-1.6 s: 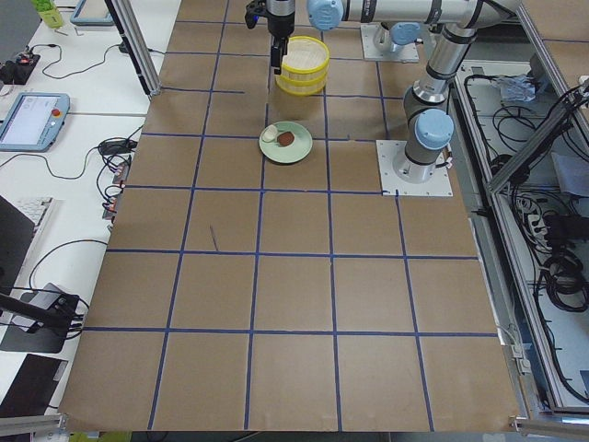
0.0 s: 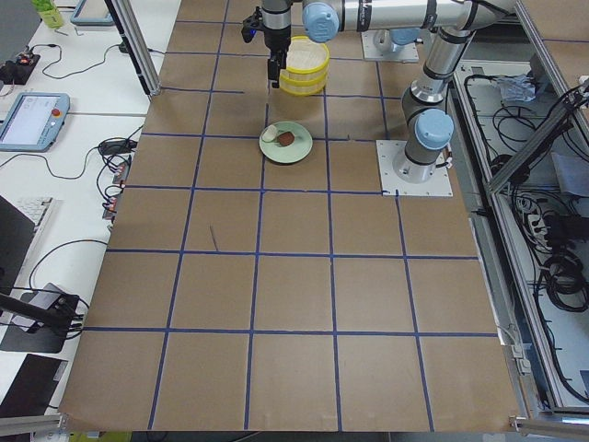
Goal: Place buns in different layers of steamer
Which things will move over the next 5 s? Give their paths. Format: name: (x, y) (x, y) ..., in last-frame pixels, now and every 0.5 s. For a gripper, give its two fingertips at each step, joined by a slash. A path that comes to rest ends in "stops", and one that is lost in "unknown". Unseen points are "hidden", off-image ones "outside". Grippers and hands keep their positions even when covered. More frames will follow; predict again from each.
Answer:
yellow steamer layer: (302, 57) (302, 57) (302, 57) (302, 57) (302, 56) (301, 51) (301, 45) (303, 24) (304, 11) stops
robot's left gripper: (276, 87)/(283, 70) (272, 102)/(279, 85) (269, 107)/(275, 89) (267, 109)/(273, 91) (267, 109)/(273, 91) (266, 109)/(273, 91) (267, 110)/(273, 92) (260, 121)/(266, 103) (254, 132)/(260, 115) (259, 133)/(265, 118) (262, 134)/(269, 119)
robot's right gripper: (291, 6)/outside (292, 10)/outside (299, 33)/(301, 21) (303, 42)/(303, 31) (303, 38)/(303, 34) (302, 34)/(302, 33) (301, 16)/(301, 15) outside outside stops

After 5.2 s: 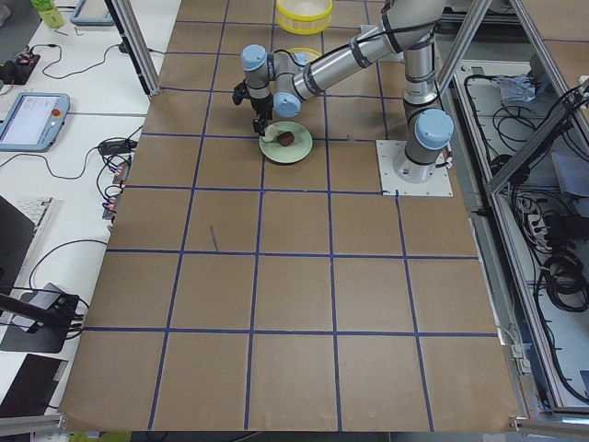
white bun: (270, 134) (270, 134) (269, 132) (269, 130) (268, 127) (273, 109) (287, 75) (294, 69) (297, 71) (295, 72) (291, 73)
robot's left gripper: (263, 135)/(270, 120) (263, 137)/(270, 122) (264, 138)/(271, 124) (267, 140)/(272, 130) (266, 133)/(267, 131) (268, 109)/(269, 107) (287, 72)/(288, 70) (298, 57)/(298, 55) (299, 66)/(300, 57) (292, 63)/(295, 47) (278, 76)/(285, 61)

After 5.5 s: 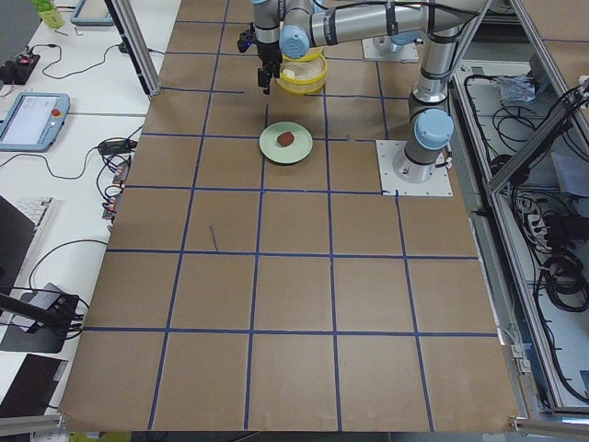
yellow steamer layer: (300, 39) (302, 43) (303, 48) (304, 53) (304, 54) stops
robot's right gripper: (301, 18)/(301, 17) (304, 29)/(304, 27) (307, 32)/(307, 31) stops

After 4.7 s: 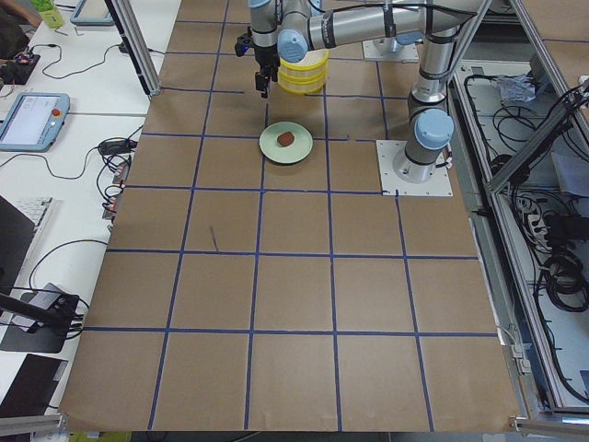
robot's left gripper: (265, 98)/(275, 83) (264, 98)/(274, 83) (264, 98)/(274, 84) (264, 98)/(273, 83) (264, 98)/(273, 83) (262, 98)/(271, 83) (260, 98)/(269, 83) (260, 97)/(268, 82) (265, 93)/(273, 80) (275, 100)/(281, 86) (267, 134)/(269, 116)
robot's right gripper: (303, 36)/(303, 35) (304, 35)/(304, 34) (304, 36)/(304, 35) (304, 37)/(304, 35) (304, 41)/(304, 28) (293, 26)/(295, 12) outside outside outside stops

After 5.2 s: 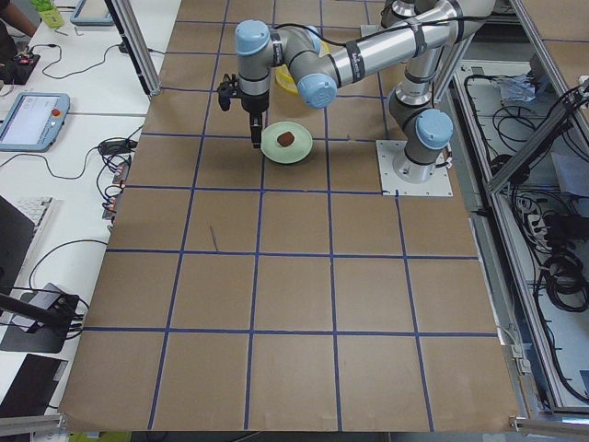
brown bun: (285, 139) (285, 139) (285, 139) (285, 139) (285, 139) (285, 139) (285, 139) (284, 140) (283, 142) (277, 124) (279, 80)
robot's left gripper: (258, 147)/(258, 127) (244, 156)/(240, 133) (250, 143)/(244, 122) (265, 134)/(259, 115) (282, 136)/(276, 119) (288, 139)/(283, 124) (295, 143)/(290, 128) (297, 144)/(293, 131) (294, 142)/(293, 139) (287, 129)/(287, 128) (287, 74)/(286, 73)

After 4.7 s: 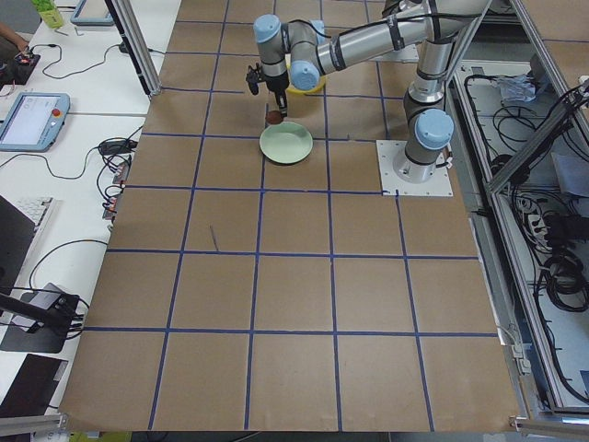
brown bun: (274, 117) (281, 63) (290, 56) (289, 54) hidden hidden hidden hidden (286, 52) stops
robot's left gripper: (285, 116)/(284, 115) (290, 60)/(290, 59) (300, 44)/(300, 43) (307, 44)/(301, 32) (285, 53)/(274, 35) (247, 93)/(237, 73) (238, 122)/(232, 101) (237, 119)/(231, 98) (243, 108)/(238, 88) (252, 107)/(247, 87) (257, 108)/(252, 88)

